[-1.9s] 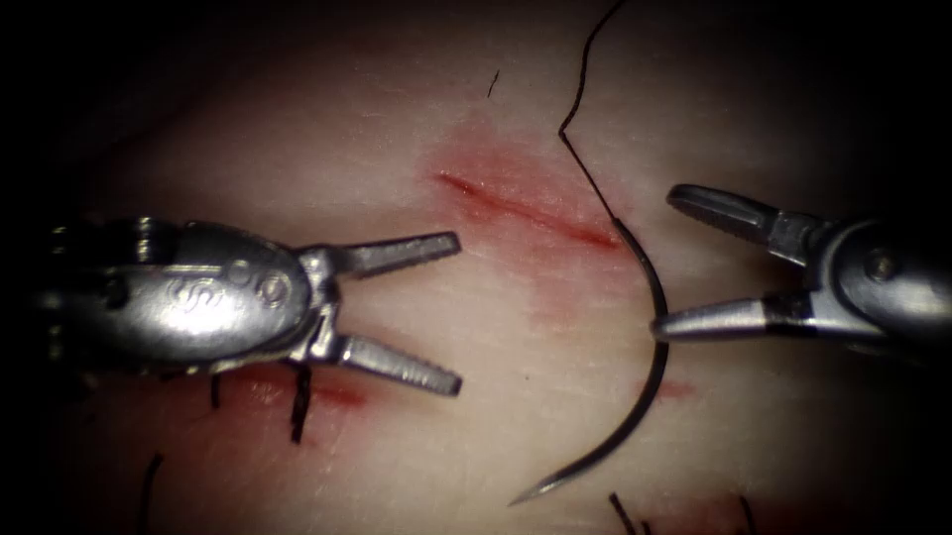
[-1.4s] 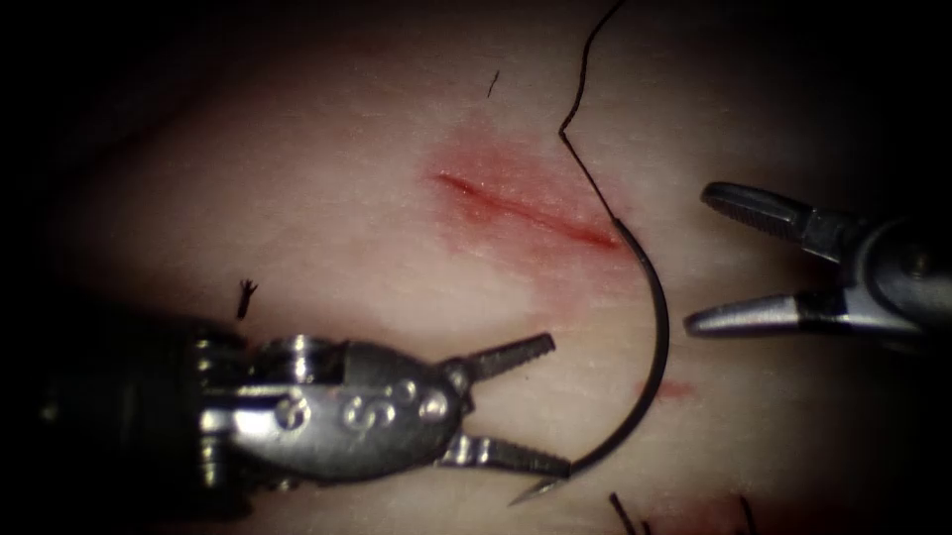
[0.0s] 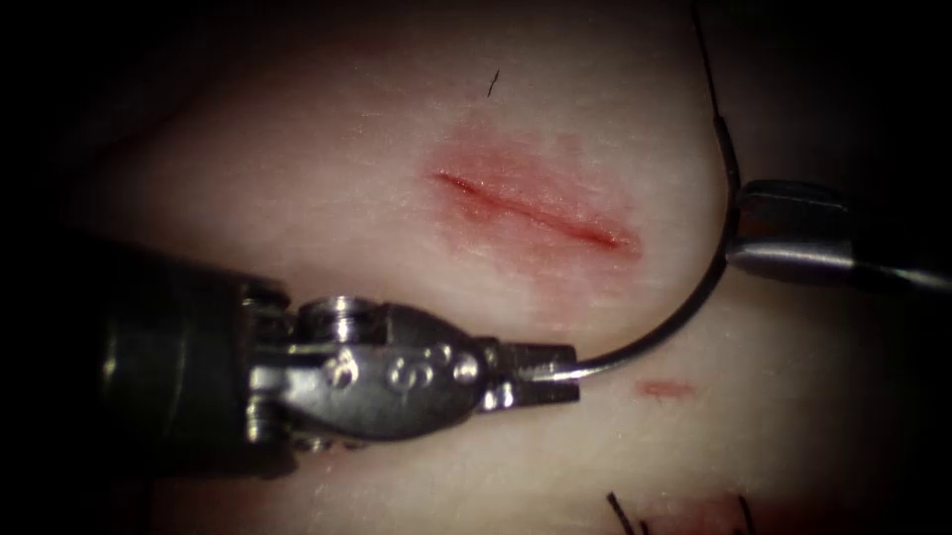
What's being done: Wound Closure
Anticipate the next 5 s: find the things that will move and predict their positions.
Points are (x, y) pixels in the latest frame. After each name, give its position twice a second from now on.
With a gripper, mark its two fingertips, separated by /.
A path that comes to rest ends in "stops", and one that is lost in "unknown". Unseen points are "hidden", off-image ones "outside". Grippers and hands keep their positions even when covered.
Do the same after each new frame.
curved suture needle: (678, 288) (659, 233) (640, 177) (632, 180) (634, 185) (638, 193) (606, 215) (576, 247) (573, 246) (562, 237) (530, 207)
left gripper: (574, 354)/(579, 392) (537, 286)/(541, 328) (500, 218)/(504, 263) (492, 220)/(496, 265) (477, 187)/(507, 330) (507, 161)/(541, 365) (563, 157)/(592, 339) (572, 194)/(592, 337) (561, 235)/(570, 320) (571, 269)/(573, 299) (559, 229)/(566, 256)
right gripper: (738, 195)/(729, 254) (717, 133)/(703, 184) (696, 71)/(677, 113) (645, 81)/(628, 108) (643, 85)/(630, 113) (647, 87)/(641, 125) (615, 110)/(617, 158) (589, 146)/(597, 201) (584, 144)/(594, 201) (582, 124)/(592, 201) (581, 57)/(584, 212)

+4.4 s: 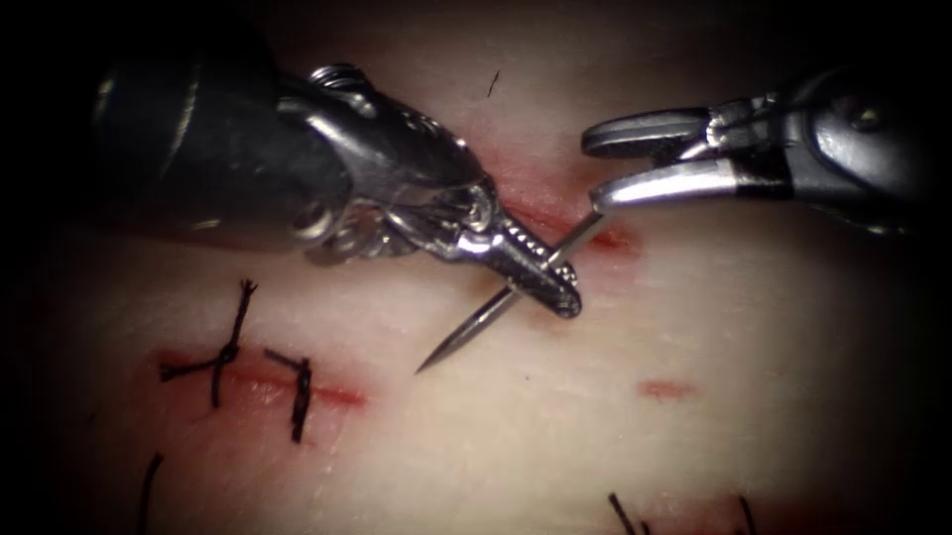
curved suture needle: (570, 244) (530, 208) (534, 203) (536, 201) (551, 205) (578, 161) (592, 91) (584, 43) (566, 31) (563, 35) (555, 55)
left gripper: (574, 278)/(576, 309) (558, 233)/(564, 260) (565, 213)/(575, 240) (567, 207)/(579, 234) (538, 170)/(588, 265) (485, 138)/(548, 306) (474, 178)/(507, 310) (483, 240)/(493, 314) (477, 269)/(484, 335) (472, 267)/(480, 336) (467, 264)/(475, 334)
right gripper: (582, 140)/(592, 196) (582, 61)/(592, 221) (579, 41)/(550, 174) (543, 59)/(511, 130) (537, 85)/(516, 122) (569, 58)/(550, 91) (585, 18)/(570, 33) (579, 0)/(563, 0) (562, 0)/(546, 0) (558, 0)/(542, 1) (549, 4)/(533, 12)

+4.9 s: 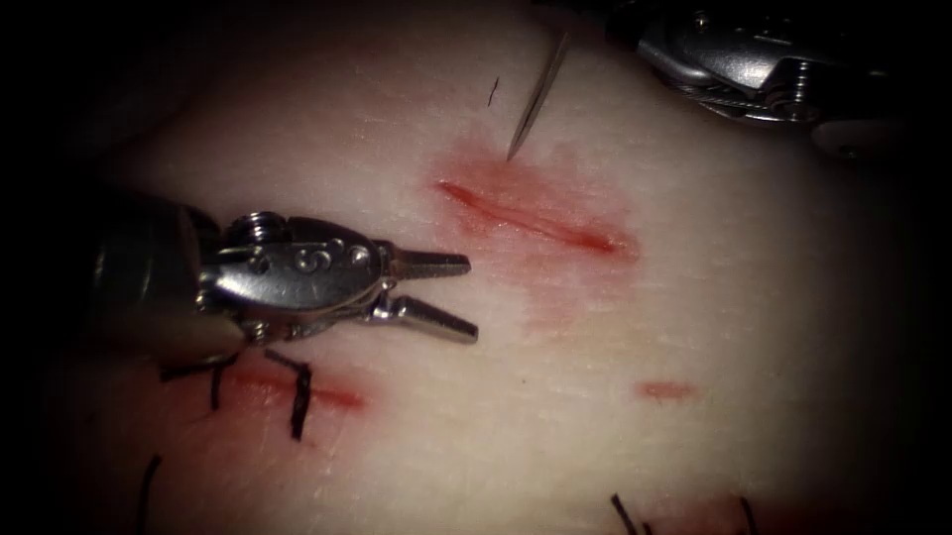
curved suture needle: (561, 45) (534, 98) (503, 160) (492, 184) (481, 208) (470, 232) (470, 240) (473, 243) (485, 227) (485, 196) (483, 160)
left gripper: (469, 265)/(476, 334) (463, 260)/(470, 331) (422, 236)/(430, 309) (419, 236)/(426, 308) (415, 235)/(423, 306) (412, 235)/(419, 305) (413, 237)/(422, 305) (427, 244)/(436, 308) (473, 282)/(482, 339) (468, 305)/(475, 353) (441, 302)/(446, 347)
right gripper: (553, 0)/(537, 3) (531, 21)/(515, 51) (494, 74)/(480, 104) (479, 95)/(465, 124) (465, 115)/(449, 145) (451, 135)/(433, 165) (453, 146)/(434, 176) (457, 150)/(439, 180) (483, 135)/(465, 162) (487, 99)/(470, 126) (478, 55)/(463, 80)

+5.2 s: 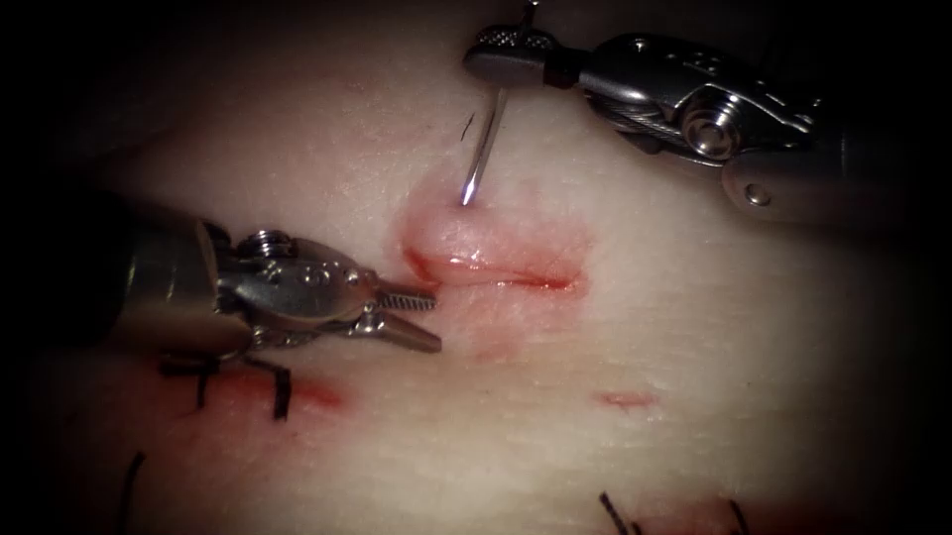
curved suture needle: (485, 146) (474, 171) (461, 192) (437, 208) (429, 246) (432, 170) (444, 120) (455, 101) (455, 86) (438, 63) (415, 38)
left gripper: (436, 300)/(440, 345) (420, 308)/(425, 352) (414, 319)/(418, 356) (407, 329)/(408, 359) (400, 317)/(401, 345) (398, 309)/(399, 337) (392, 245)/(400, 282) (418, 164)/(457, 229) (475, 114)/(520, 172) (495, 78)/(524, 119) (488, 44)/(502, 82)
right gripper: (478, 37)/(464, 59) (464, 72)/(452, 92) (444, 97)/(431, 114) (386, 130)/(372, 147) (379, 199)/(363, 222) (465, 100)/(435, 150) (574, 39)/(542, 99) (612, 34)/(581, 96) (598, 43)/(567, 107) (589, 51)/(567, 102) (583, 62)/(571, 91)

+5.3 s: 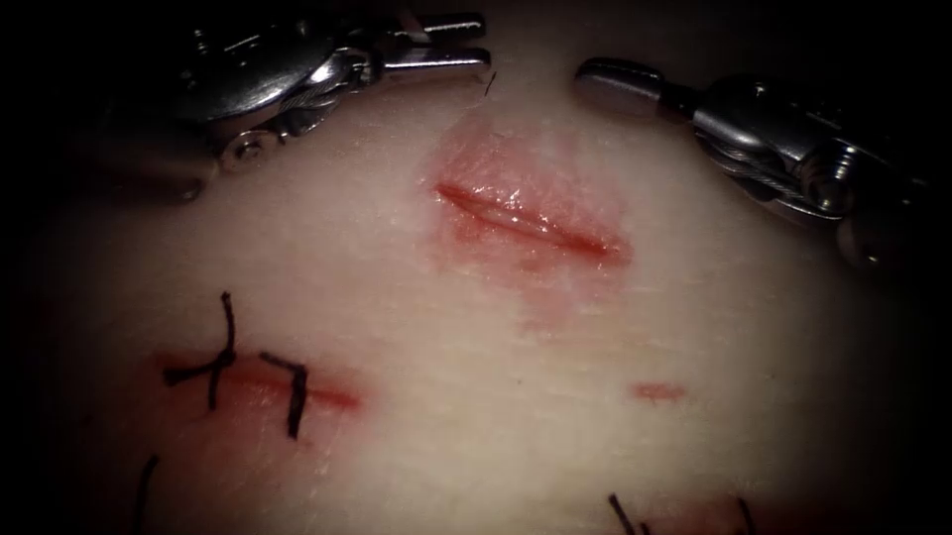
curved suture needle: (402, 22) (430, 140) (455, 242) (463, 256) (460, 262) (479, 234) (524, 205) (538, 195) (488, 209) (460, 226) (464, 258)
left gripper: (483, 24)/(489, 59) (512, 185)/(504, 221) (532, 330)/(513, 366) (532, 357)/(512, 391) (530, 365)/(508, 398) (538, 300)/(511, 383) (522, 203)/(525, 298) (491, 172)/(516, 241) (498, 192)/(516, 230) (507, 215)/(516, 235) (514, 249)/(519, 273)
right gripper: (579, 68)/(574, 85) (531, 87)/(538, 122) (464, 102)/(484, 143) (428, 108)/(454, 131) (413, 115)/(433, 126) (437, 76)/(439, 85) (494, 38)/(483, 55) (516, 28)/(498, 49) (453, 35)/(433, 64) (440, 19)/(402, 85) (468, 39)/(448, 145)

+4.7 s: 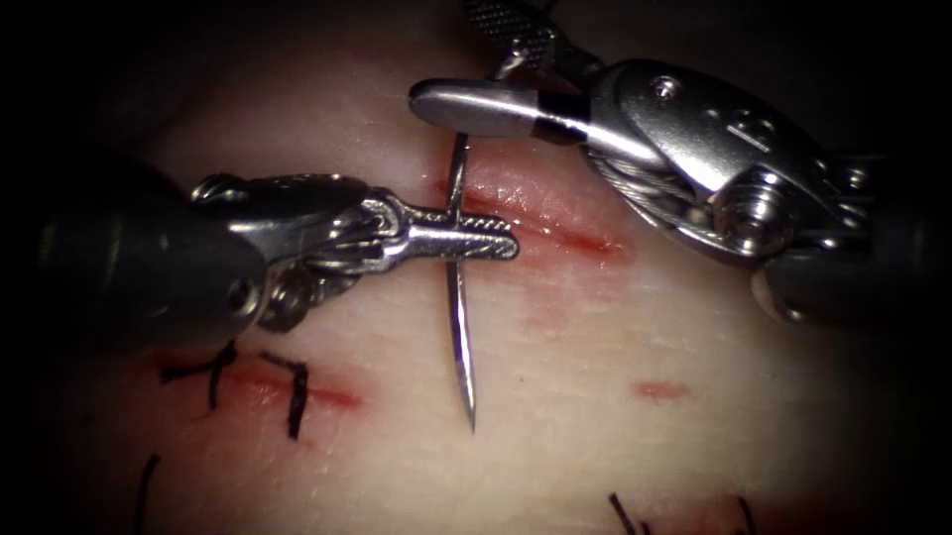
curved suture needle: (461, 235) (466, 273) (467, 270) (527, 224) (582, 49) (550, 33) (546, 37) (531, 64) (502, 129) (483, 185) (490, 189)
left gripper: (512, 227)/(516, 247) (516, 263)/(521, 290) (518, 265)/(521, 290) (501, 166)/(544, 262) (446, 152)/(486, 273) (474, 238)/(488, 297) (476, 252)/(487, 308) (457, 251)/(466, 302) (404, 235)/(411, 282) (377, 225)/(383, 266) (408, 235)/(413, 270)
right gripper: (466, 0)/(411, 98) (470, 65)/(473, 177) (415, 135)/(415, 174) (488, 92)/(483, 129) (574, 0)/(562, 0) (537, 0)/(522, 0) (525, 0)/(510, 0) (513, 0)/(498, 0) (474, 36)/(458, 70) (447, 104)/(432, 137) (479, 97)/(459, 126)

